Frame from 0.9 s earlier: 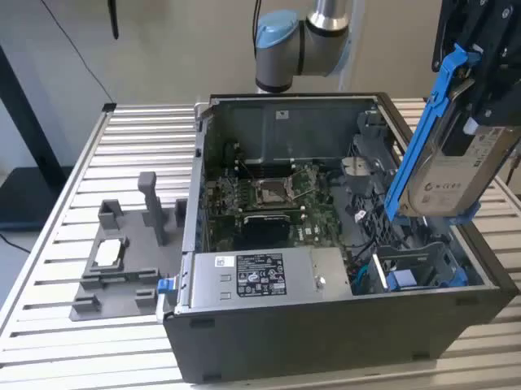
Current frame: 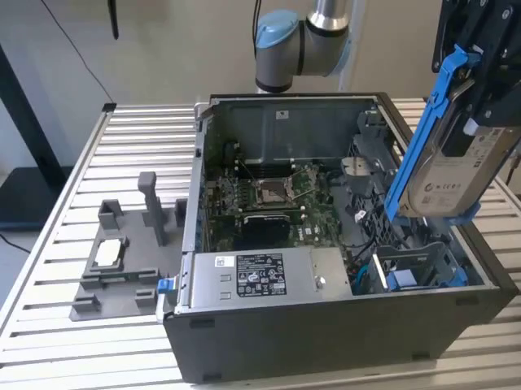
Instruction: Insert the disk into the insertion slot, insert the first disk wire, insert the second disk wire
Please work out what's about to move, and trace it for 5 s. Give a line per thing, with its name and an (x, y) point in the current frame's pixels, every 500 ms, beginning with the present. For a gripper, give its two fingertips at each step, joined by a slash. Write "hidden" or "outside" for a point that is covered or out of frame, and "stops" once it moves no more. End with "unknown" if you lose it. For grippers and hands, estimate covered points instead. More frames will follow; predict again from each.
hard disk in blue caddy: (465, 146) (464, 151) (463, 155) (463, 160) (462, 165) (461, 169) (460, 173) (459, 178) (457, 184) (455, 190) (452, 197)
black Robotiq gripper: (453, 153)/(447, 141) (452, 158)/(446, 145) (451, 162)/(445, 150) (450, 167)/(445, 155) (449, 172)/(444, 160) (448, 176)/(443, 164) (448, 180)/(443, 168) (446, 185)/(442, 173) (445, 191)/(440, 179) (443, 197)/(438, 185) (442, 203)/(437, 191)

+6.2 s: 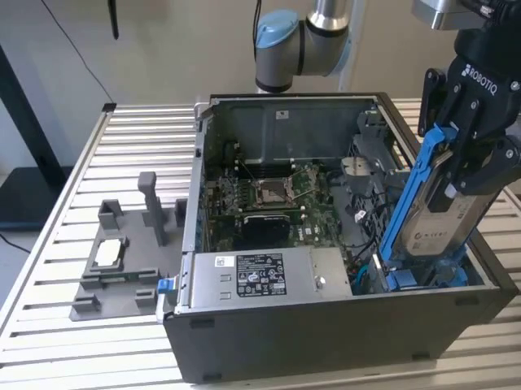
hard disk in blue caddy: (449, 202) (448, 203) (446, 204) (445, 207) (444, 210) (443, 215) (440, 220) (436, 227) (433, 234) (430, 239) (428, 243)
black Robotiq gripper: (438, 210)/(433, 197) (437, 210)/(432, 198) (436, 211)/(431, 199) (435, 214)/(430, 202) (434, 217)/(430, 206) (433, 221)/(428, 210) (430, 226)/(426, 215) (426, 234)/(422, 222) (422, 240)/(418, 229) (420, 244)/(416, 233) (417, 249)/(413, 237)

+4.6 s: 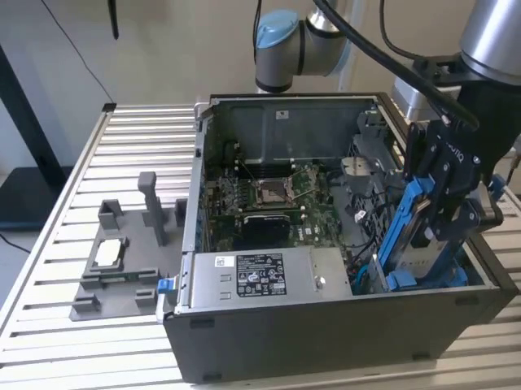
hard disk in blue caddy: (430, 240) (428, 243) (426, 247) (419, 261) (401, 292) stops
black Robotiq gripper: (419, 245)/(415, 234) (417, 249)/(413, 238) (415, 254)/(411, 242) (415, 255)/(408, 239) (418, 258)/(404, 230) (420, 258)/(403, 225) (423, 253)/(406, 219) (428, 242)/(410, 208) (434, 235)/(415, 200) (436, 229)/(417, 195) (437, 220)/(419, 188)

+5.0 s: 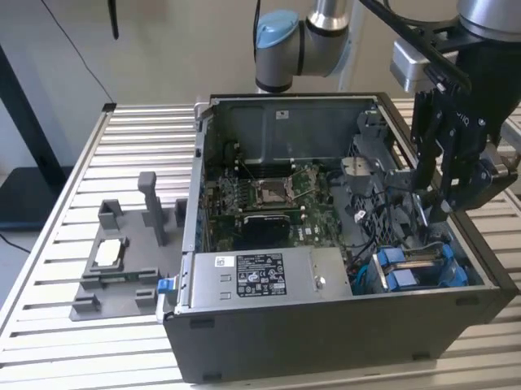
black Robotiq gripper: (437, 220)/(419, 188) (437, 217)/(420, 185) (437, 214)/(420, 183) (436, 211)/(421, 184) (433, 208)/(423, 191) (429, 206)/(426, 199) (428, 205)/(427, 202) stops

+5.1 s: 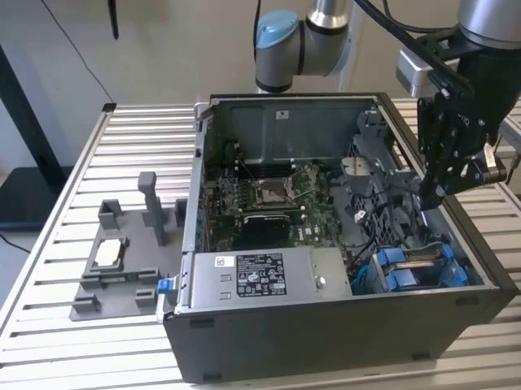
black Robotiq gripper: (428, 209)/(427, 206) (427, 212)/(426, 209) (427, 218)/(426, 215) (428, 222)/(426, 219) (429, 226)/(427, 223) (431, 229)/(429, 226) (432, 232)/(430, 229) (433, 234)/(431, 231) (433, 239)/(431, 235) (433, 241)/(431, 238) (432, 243)/(431, 240)

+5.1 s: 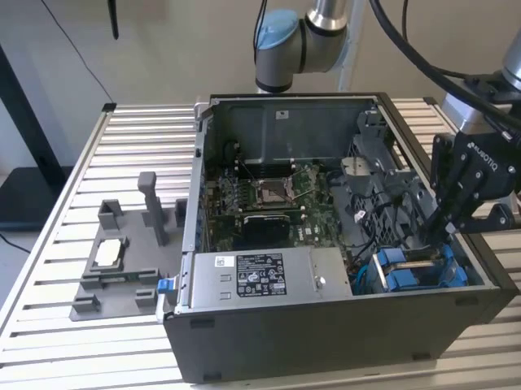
black Robotiq gripper: (432, 243)/(431, 240) (431, 244)/(430, 241) (431, 245)/(429, 242) (431, 248)/(430, 245) (431, 249)/(429, 245) (430, 250)/(428, 247) (429, 252)/(428, 248) (428, 253)/(427, 249) (429, 254)/(426, 248) stops

